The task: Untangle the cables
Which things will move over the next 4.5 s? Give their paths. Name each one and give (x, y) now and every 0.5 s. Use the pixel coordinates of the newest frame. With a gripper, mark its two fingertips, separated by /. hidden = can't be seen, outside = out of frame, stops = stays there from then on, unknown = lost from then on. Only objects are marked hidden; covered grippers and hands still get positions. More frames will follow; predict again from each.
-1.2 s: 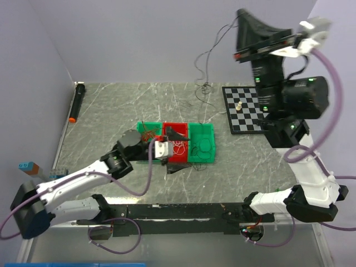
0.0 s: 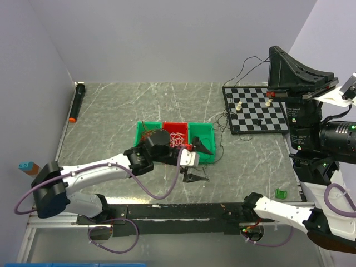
thin black cable: (229, 111) (231, 120) (221, 124) (216, 118) (209, 124) (205, 136) (205, 145) stops
robot's left gripper: (212, 155)/(208, 179) (215, 159)/(215, 159) (220, 131)/(220, 131) (221, 110)/(221, 110) (213, 113)/(213, 113) (203, 134)/(203, 134) (206, 135)/(206, 137) (200, 135)/(201, 146) (203, 126)/(203, 126) (198, 126)/(199, 128)
robot's right gripper: (268, 44)/(268, 44) (264, 50)/(264, 50) (234, 81)/(234, 81) (225, 83)/(225, 83) (215, 94)/(215, 94) (208, 112)/(208, 112) (212, 131)/(212, 131) (210, 120)/(210, 120) (208, 121)/(210, 121) (212, 120)/(226, 124)

